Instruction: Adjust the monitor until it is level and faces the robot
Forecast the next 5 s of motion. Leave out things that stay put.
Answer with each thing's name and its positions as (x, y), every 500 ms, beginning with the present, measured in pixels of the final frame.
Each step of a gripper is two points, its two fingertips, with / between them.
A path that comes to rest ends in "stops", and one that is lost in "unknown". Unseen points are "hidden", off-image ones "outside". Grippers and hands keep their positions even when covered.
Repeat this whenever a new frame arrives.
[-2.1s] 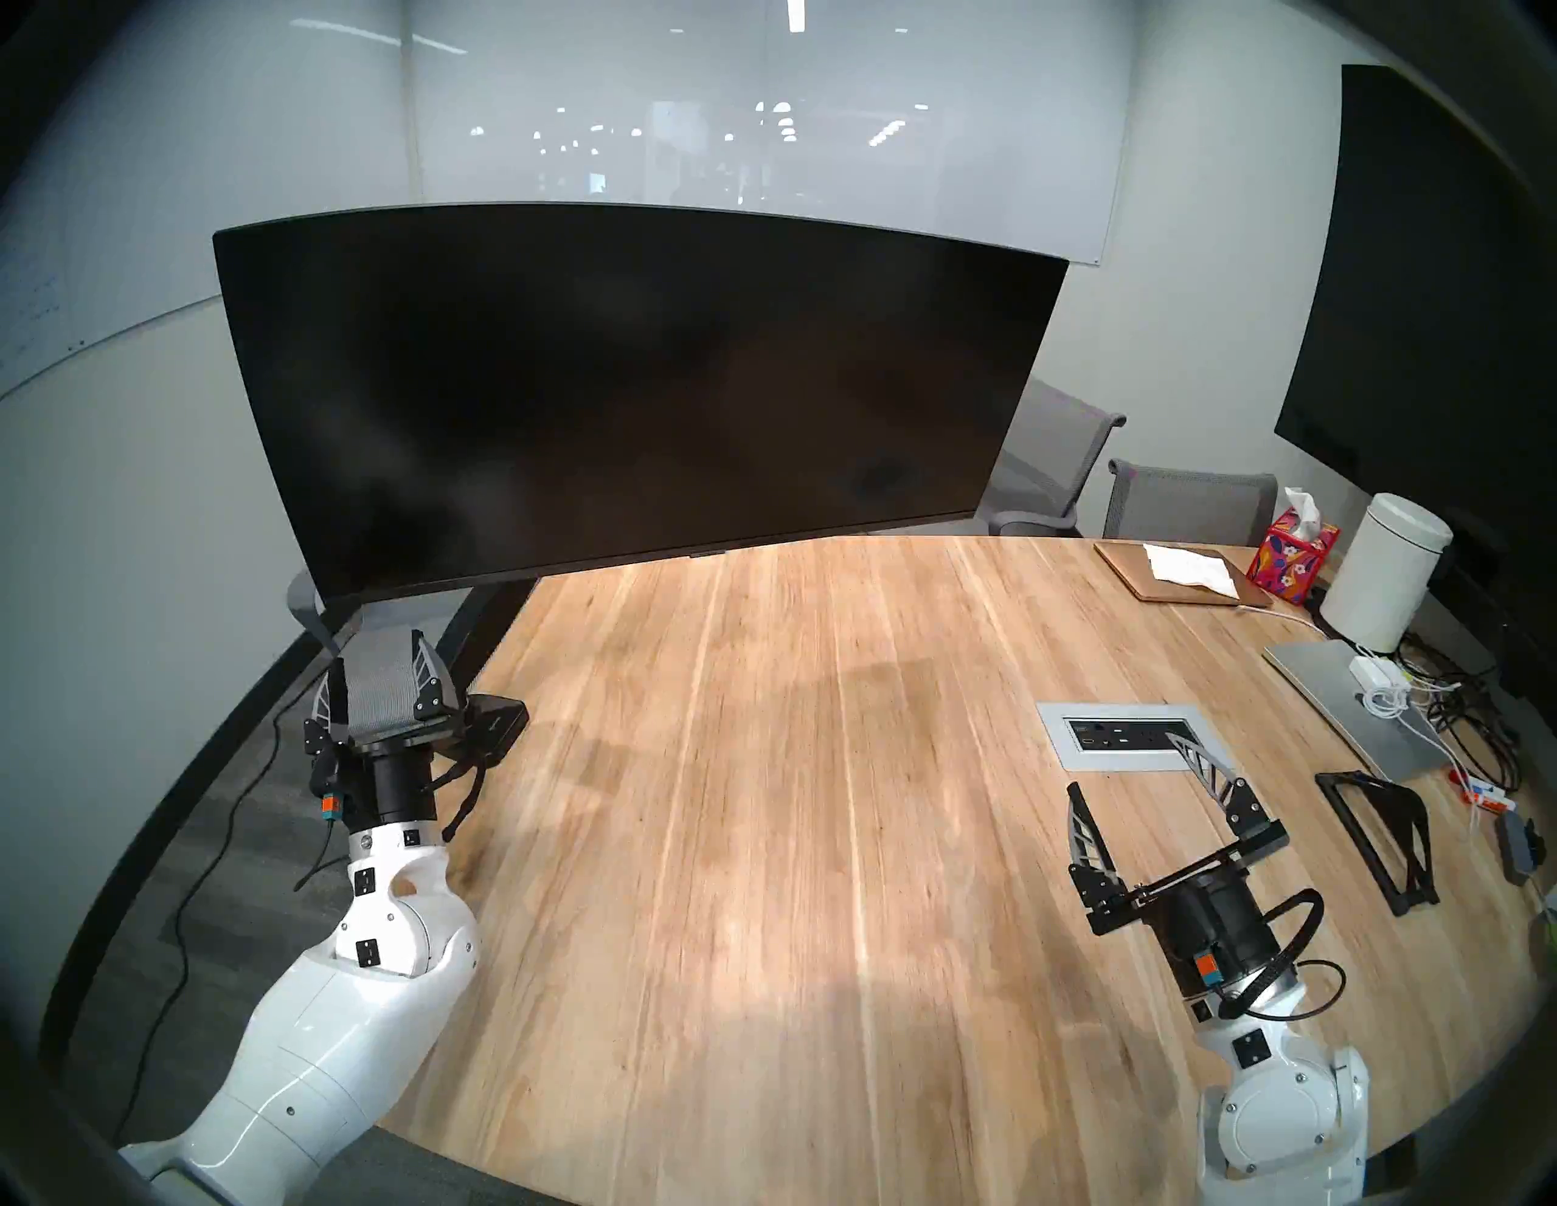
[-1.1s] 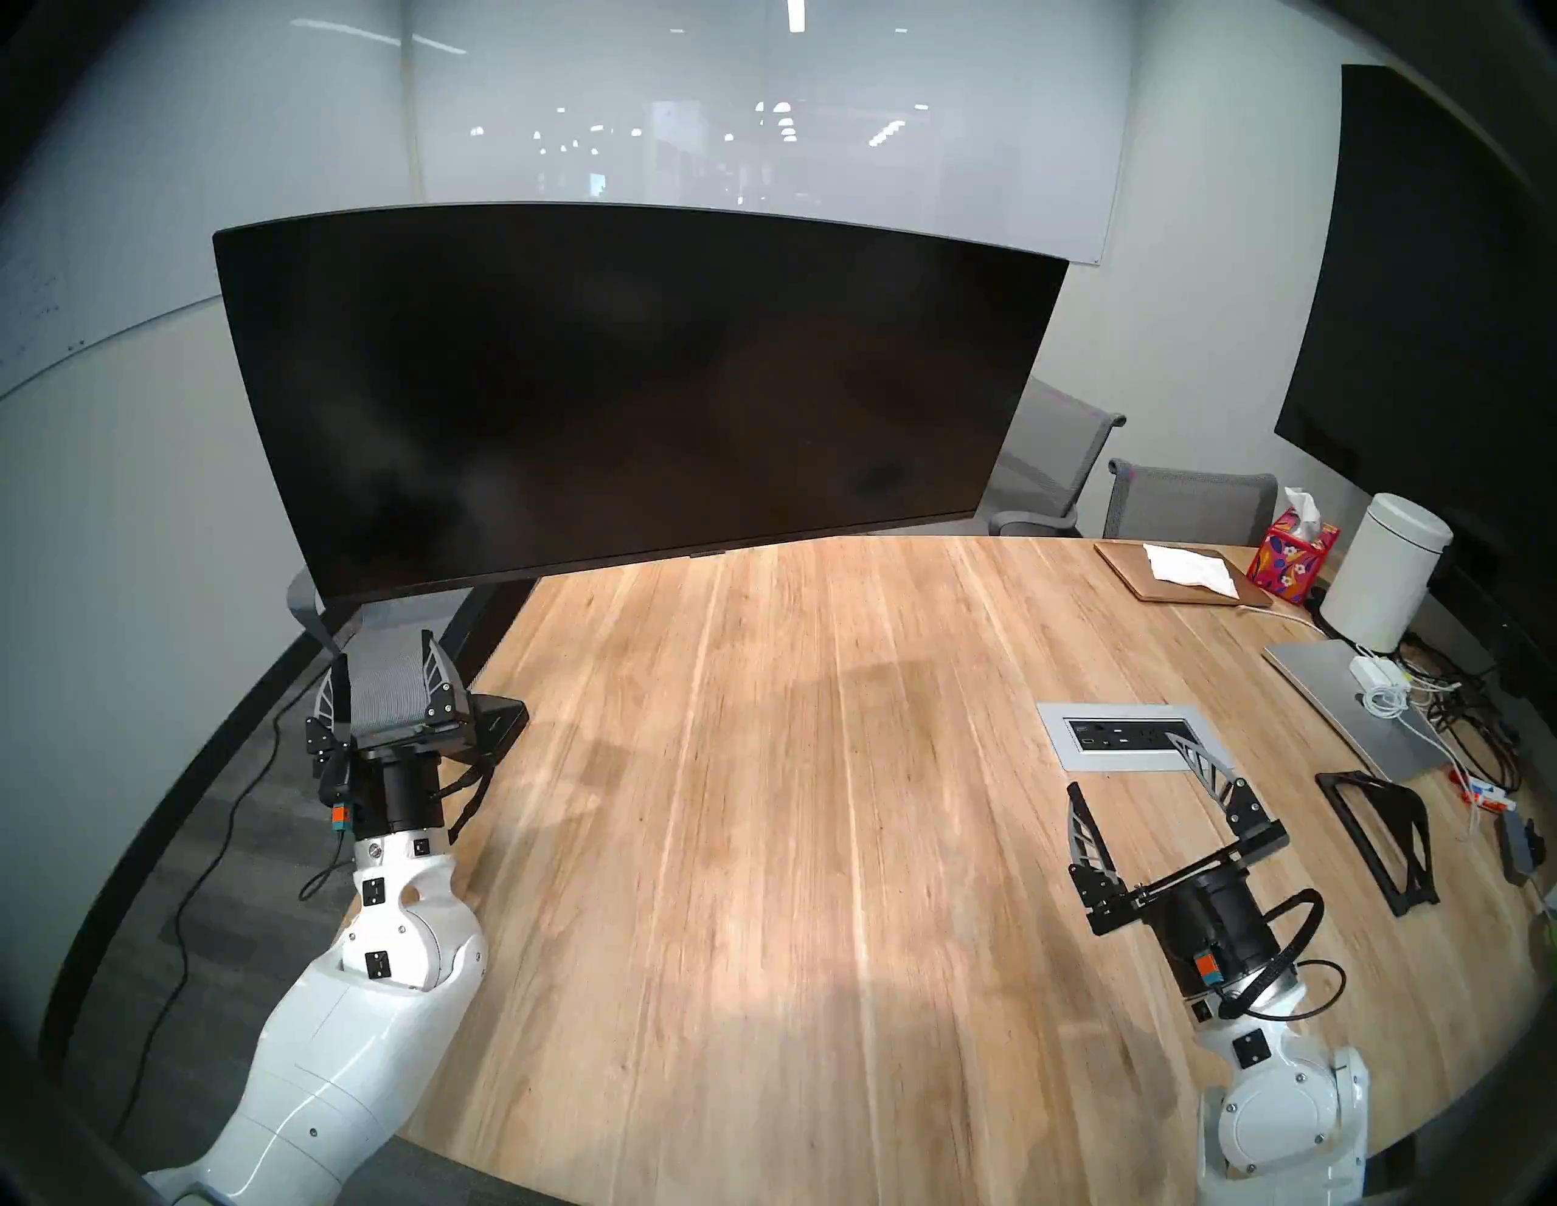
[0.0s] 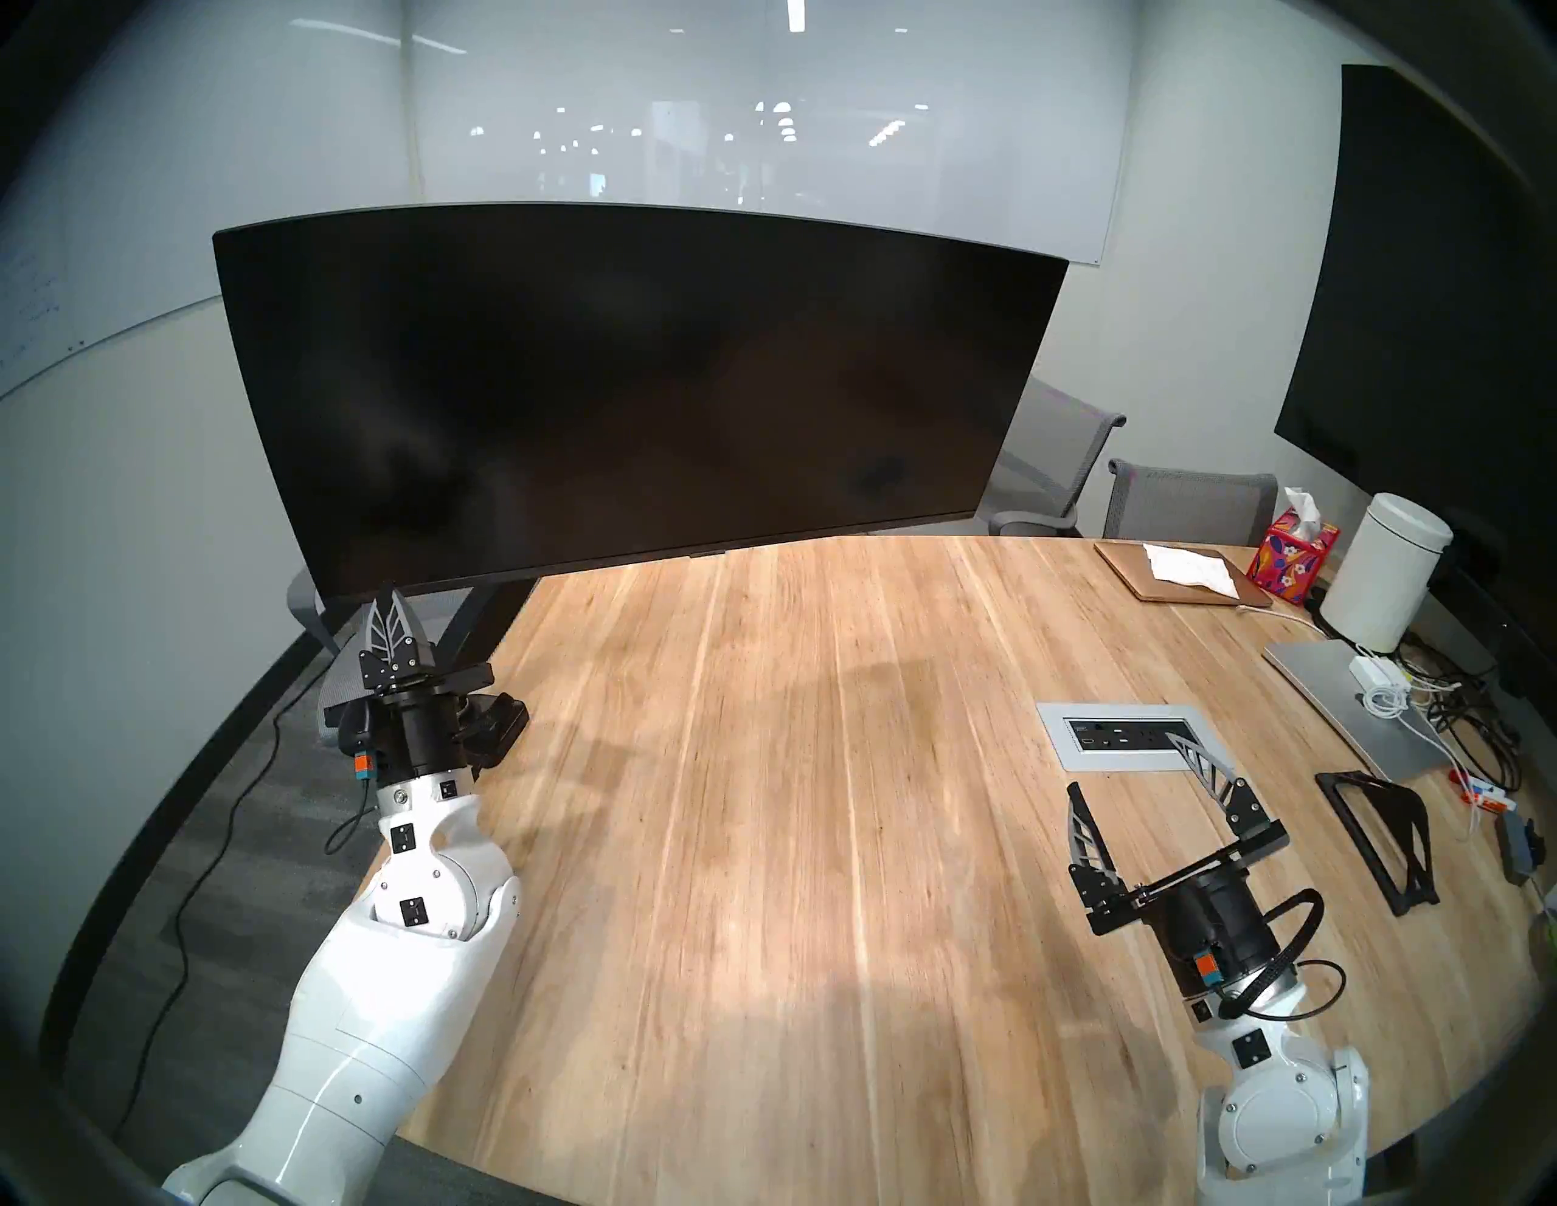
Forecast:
robot's left gripper: (375, 586)/(378, 585) (329, 571)/(331, 570) (316, 541)/(319, 540) (332, 550)/(335, 549) (334, 540)/(336, 539) (323, 509)/(326, 508) (298, 429)/(301, 428) (269, 385)/(273, 384) (257, 358)/(260, 357) (264, 341)/(267, 340) (261, 317)/(264, 316)

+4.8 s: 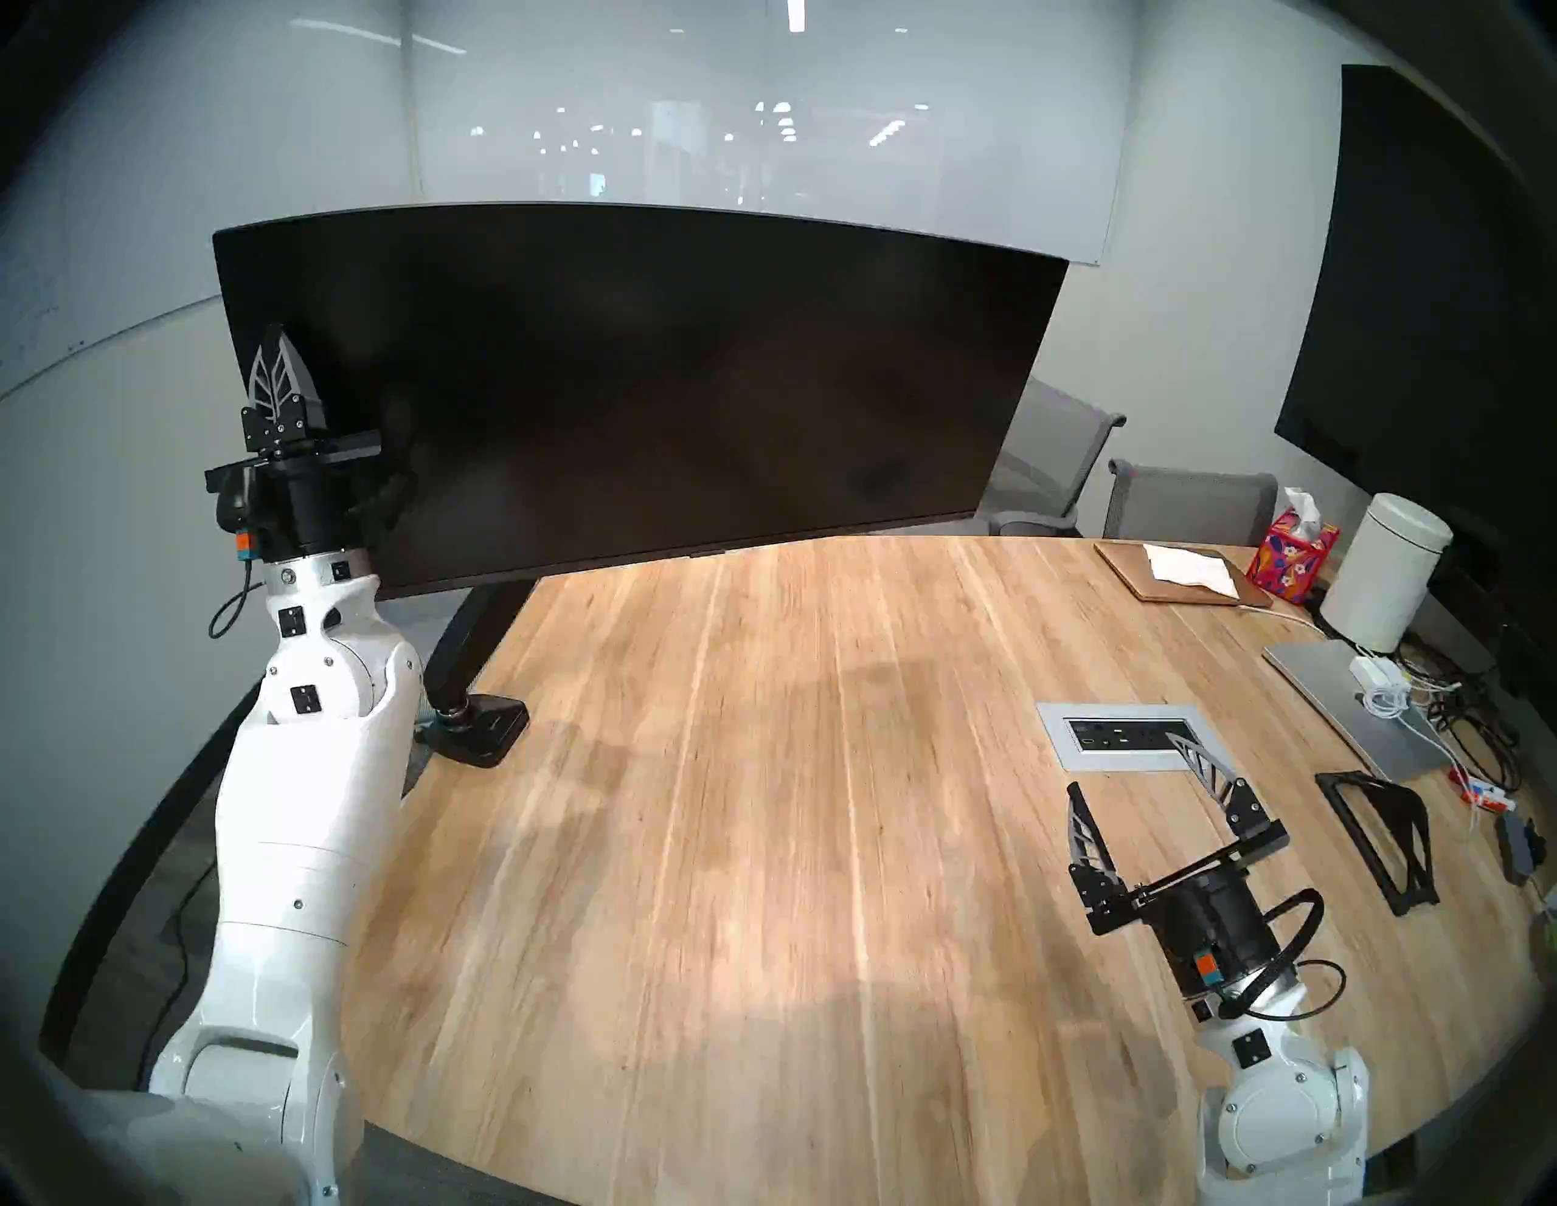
black widescreen monitor: (640, 389) (640, 389) (640, 389) (640, 389) (643, 386) (647, 384) (652, 384) (658, 383) (664, 382) (668, 382) (690, 390)
robot's left gripper: (260, 325)/(263, 324) (266, 308)/(269, 307) (260, 293)/(263, 291) (267, 294)/(270, 293) (271, 291)/(274, 290) (270, 293)/(272, 292) (271, 299)/(273, 298) (276, 320)/(279, 319) (279, 325)/(282, 323) stops

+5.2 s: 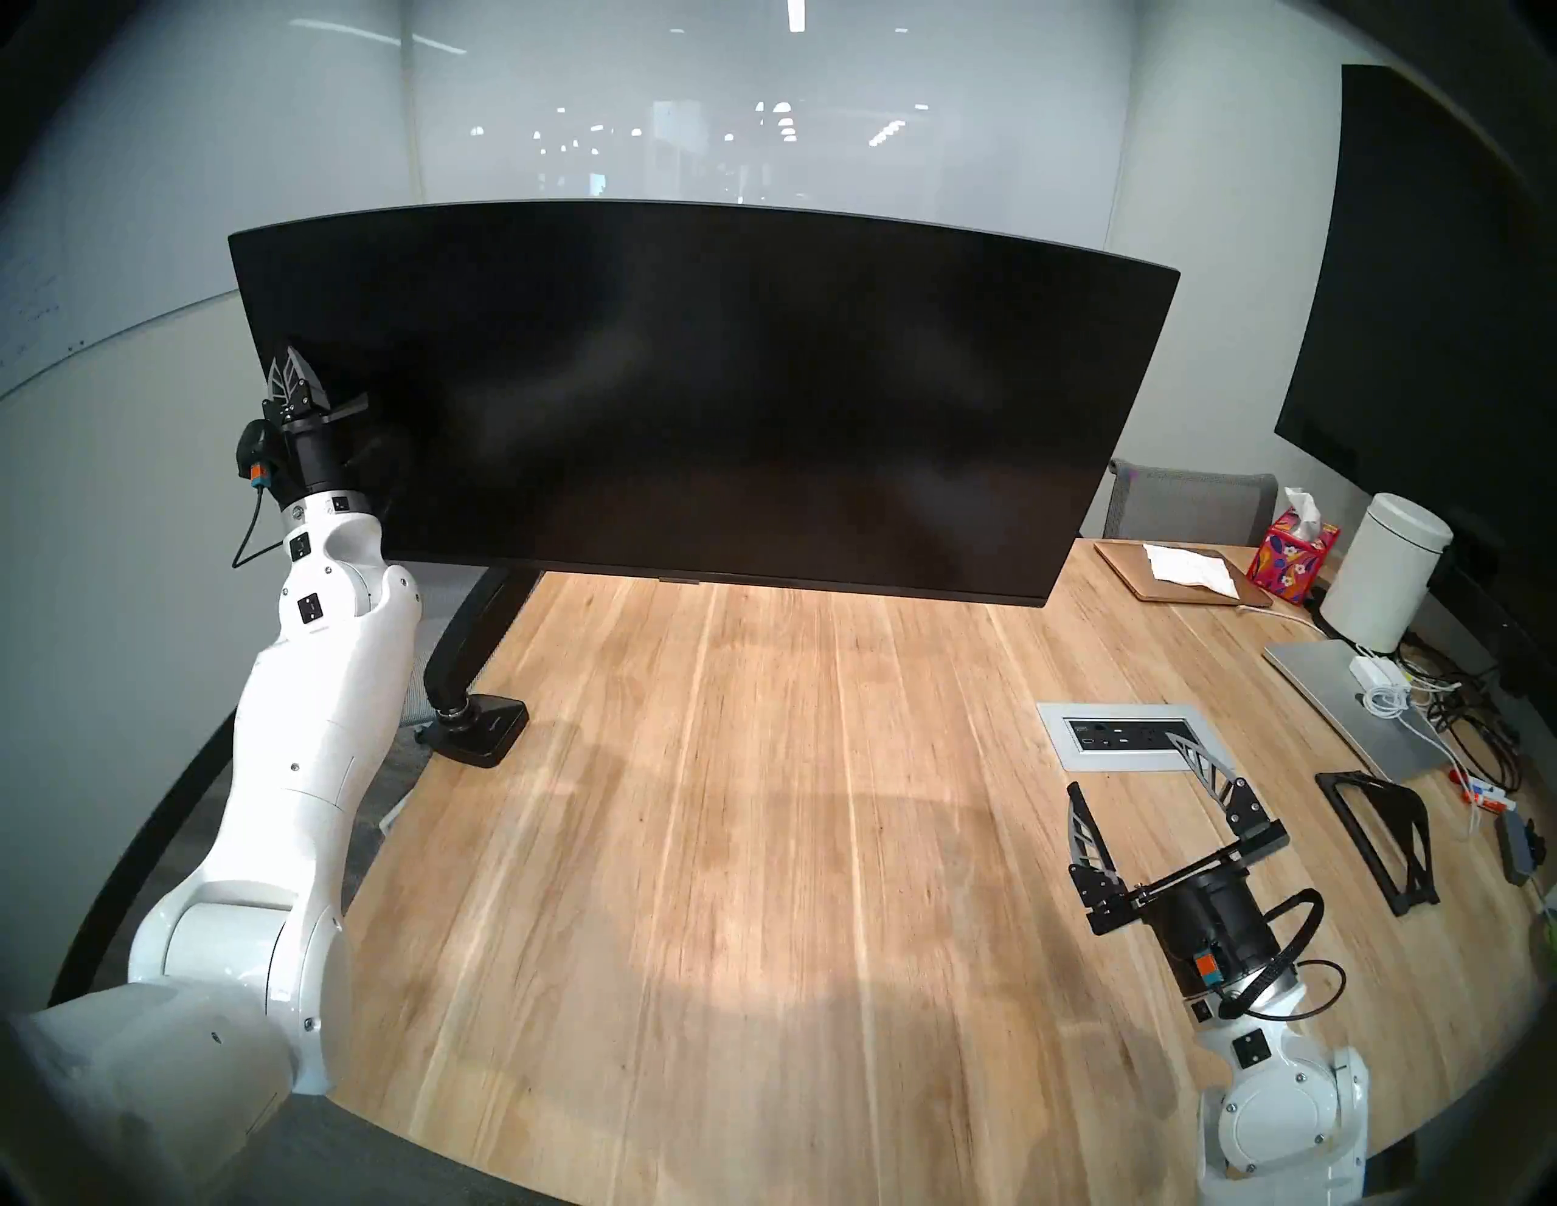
robot's left gripper: (274, 344)/(276, 342) (277, 328)/(279, 327) (272, 372)/(274, 371) (296, 459)/(320, 445) stops
robot's right gripper: (1165, 739)/(1075, 788) (1165, 739)/(1075, 788) (1165, 739)/(1075, 788) (1165, 738)/(1075, 787) (1165, 738)/(1075, 787) (1143, 743)/(1054, 793) (1042, 806)/(1037, 809) (1038, 806)/(1035, 808) (1060, 796)/(1057, 798) (1049, 799)/(1046, 801) (1042, 794)/(1040, 796)

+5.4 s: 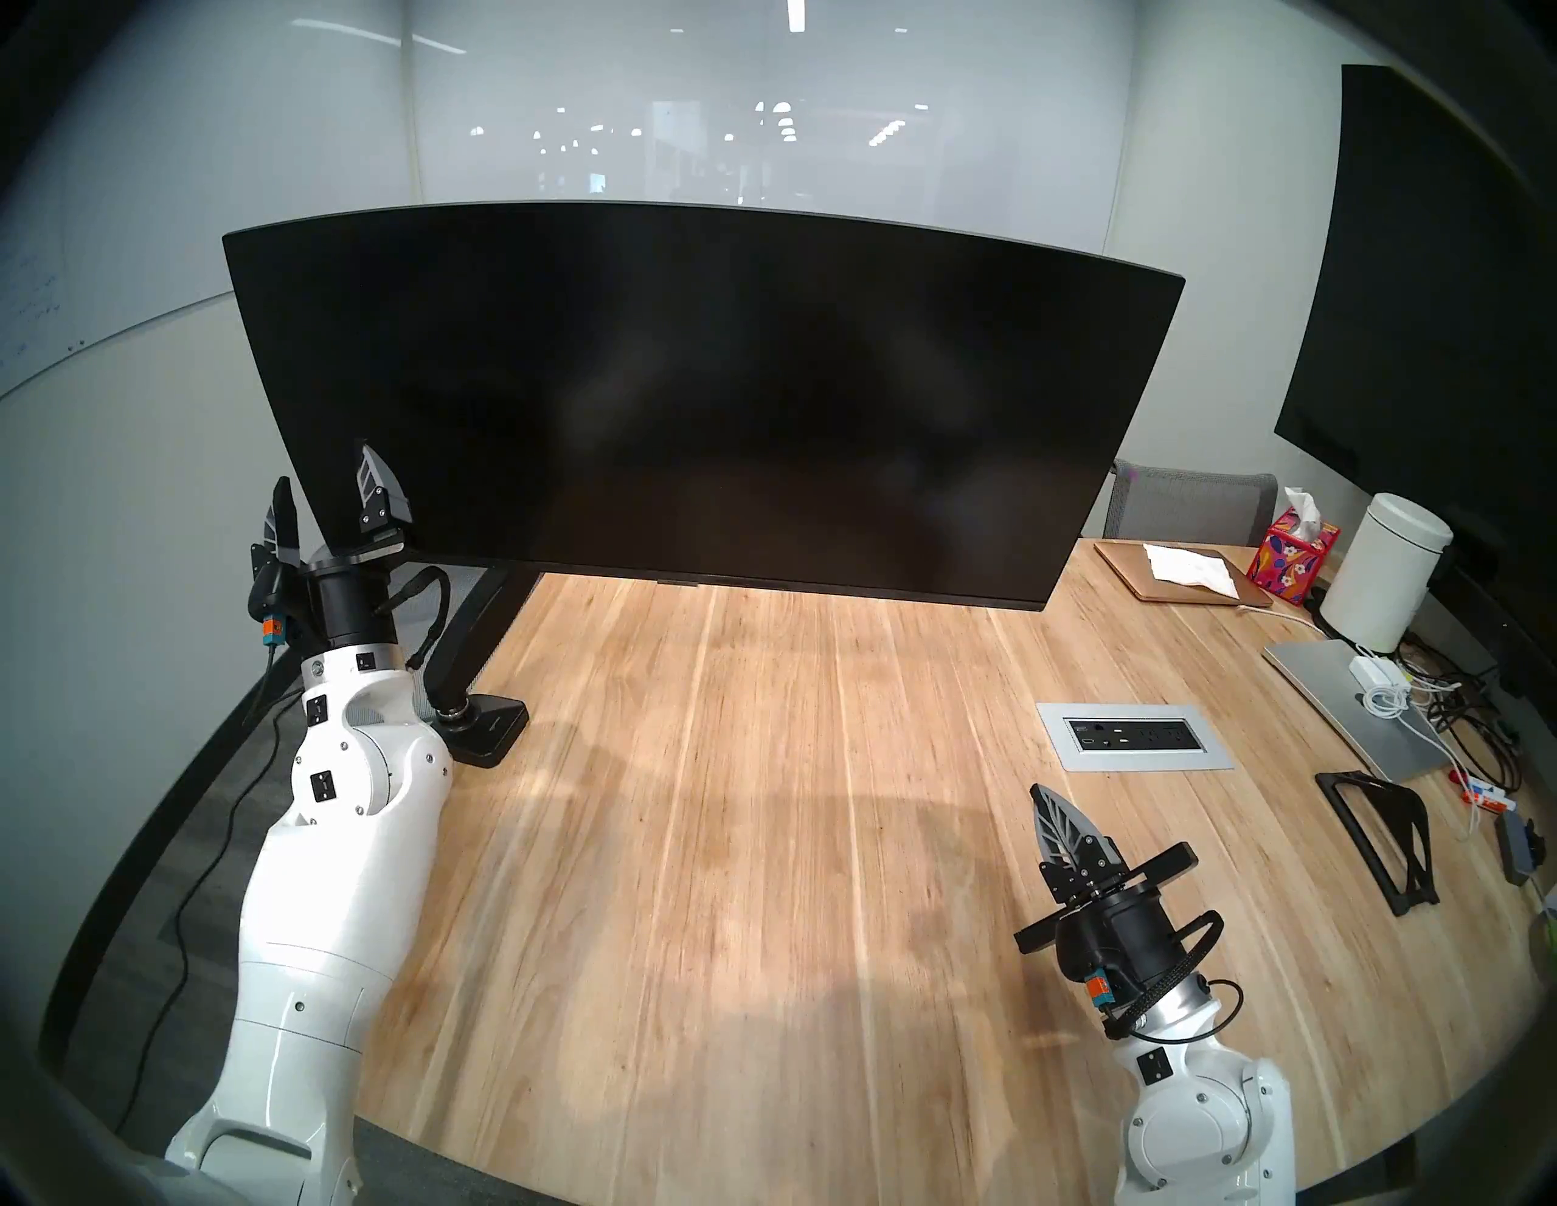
robot's left gripper: (279, 474)/(343, 442) (283, 467)/(354, 436) (286, 461)/(360, 434) (280, 458)/(358, 433) (272, 468)/(351, 436) (295, 467)/(372, 435) (261, 459)/(342, 424) (240, 505)/(330, 474) (236, 546)/(330, 518) (239, 562)/(331, 535) (239, 566)/(332, 540)
robot's right gripper: (1041, 789)/(1038, 791) (1040, 787)/(1037, 789) (1047, 785)/(1044, 787) (1054, 786)/(1051, 788) (1054, 786)/(1051, 788) (1051, 795)/(1048, 797) (1049, 794)/(1046, 795) (1047, 793)/(1044, 795) (1034, 787)/(1032, 789) (1010, 782)/(1007, 783) (997, 783)/(995, 784)

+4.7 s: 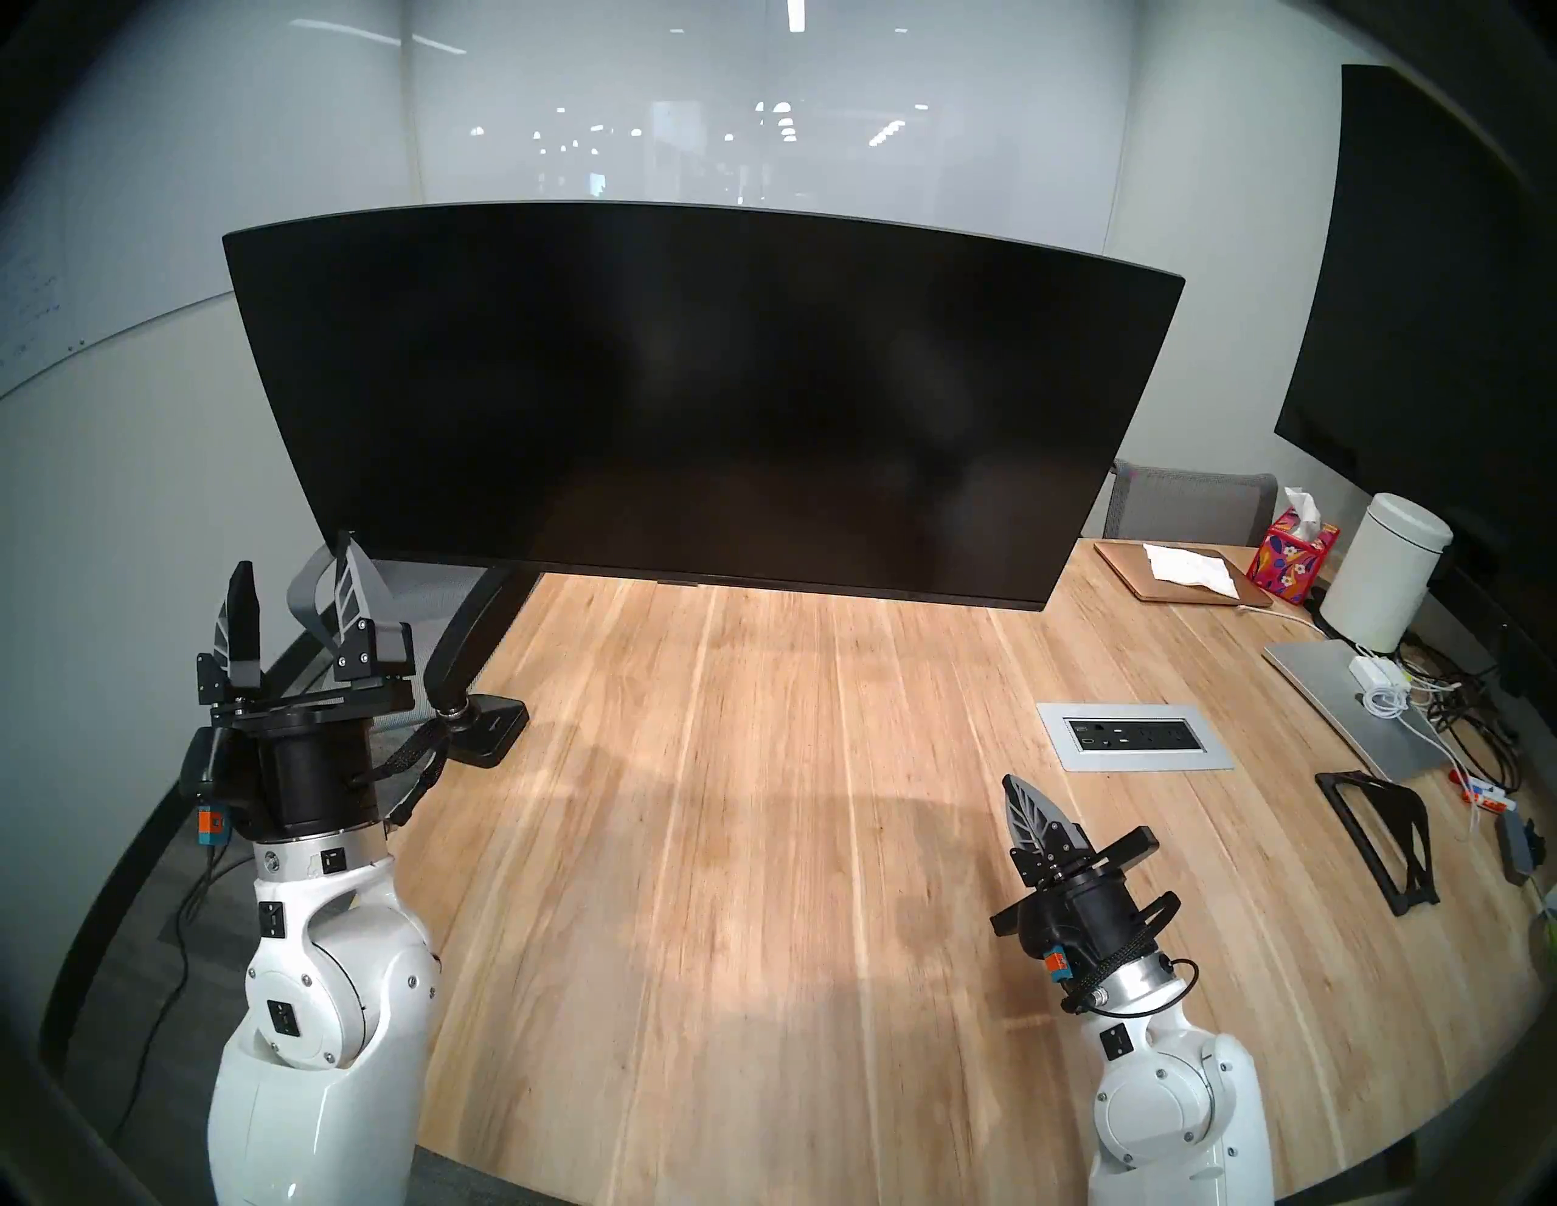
robot's right gripper: (1015, 780)/(1012, 782) (987, 775)/(985, 777) (991, 728)/(948, 780) (985, 707)/(945, 758) (982, 687)/(945, 736) (954, 691)/(953, 692) (947, 674)/(946, 675) (958, 642)/(928, 679) (956, 625)/(924, 669) (953, 646)/(952, 648) (966, 640)/(964, 641)

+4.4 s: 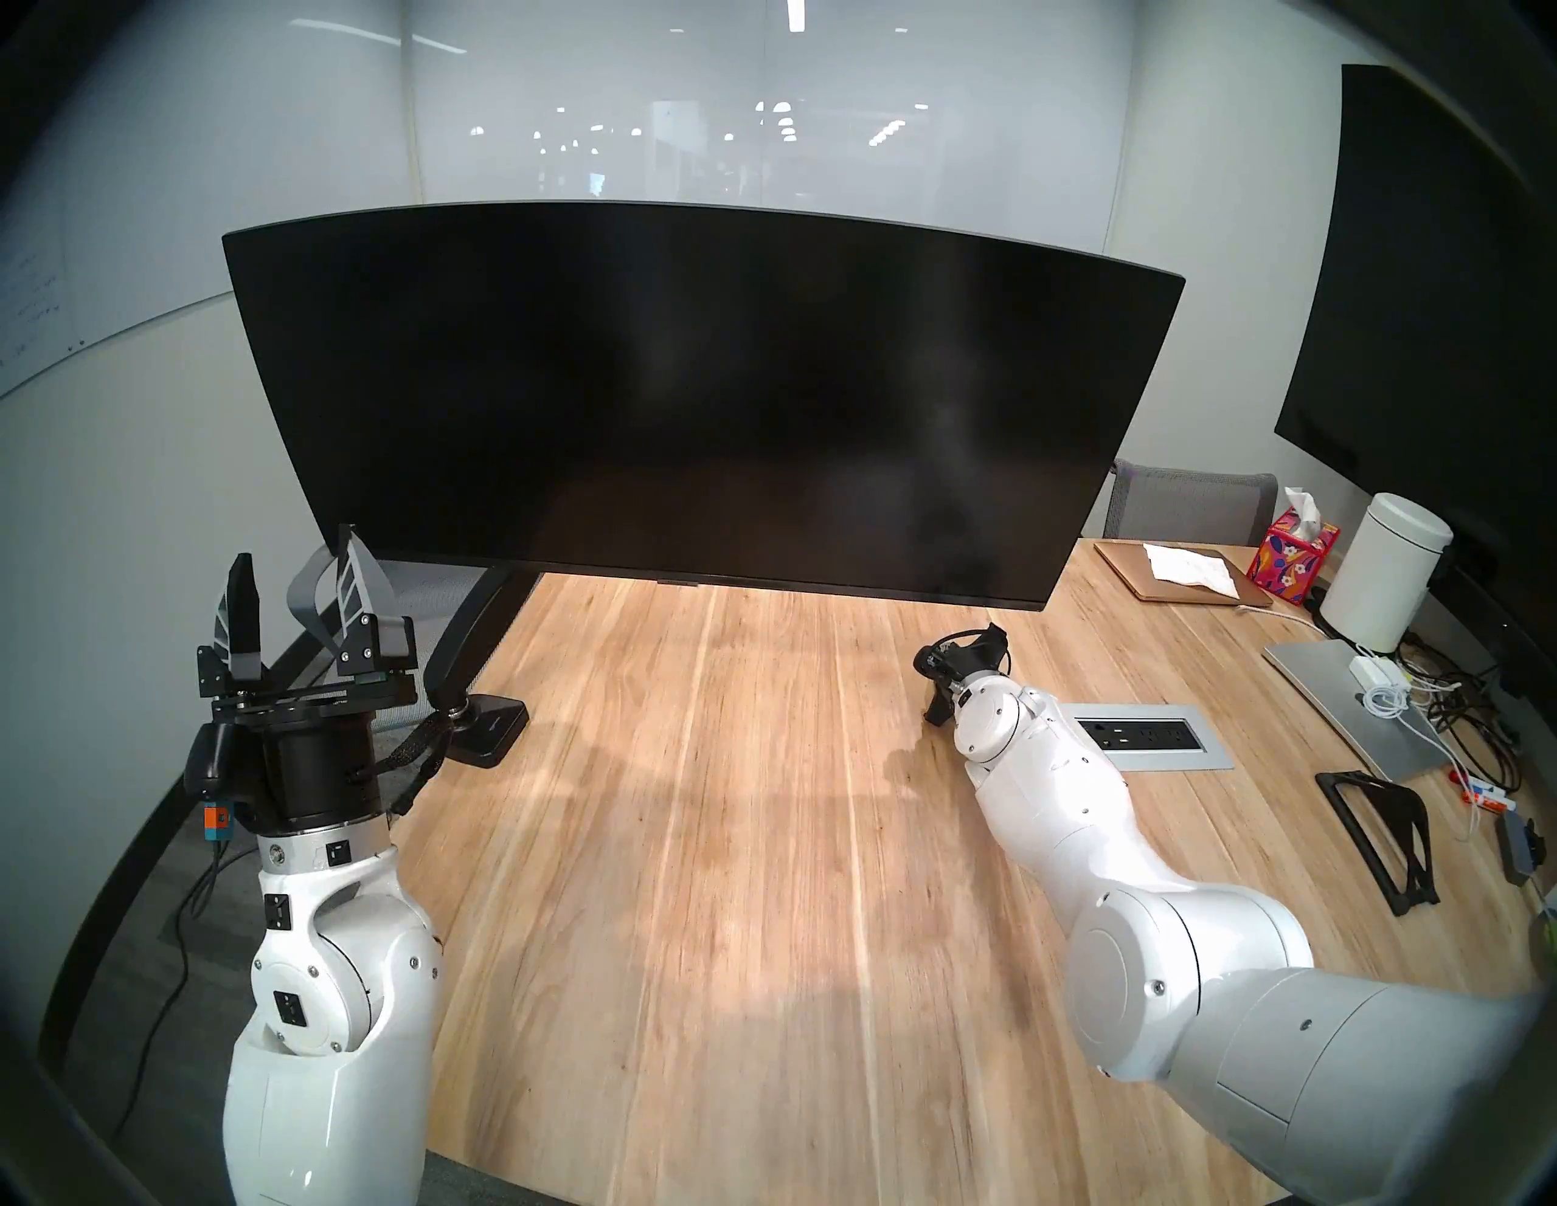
robot's right gripper: (949, 648)/(947, 650) (963, 641)/(962, 643) (971, 637)/(970, 638) (972, 631)/(971, 633) (972, 618)/(970, 619) (972, 620)/(971, 621) (985, 602)/(983, 603) (991, 600)/(989, 602) (992, 608)/(991, 609) stops

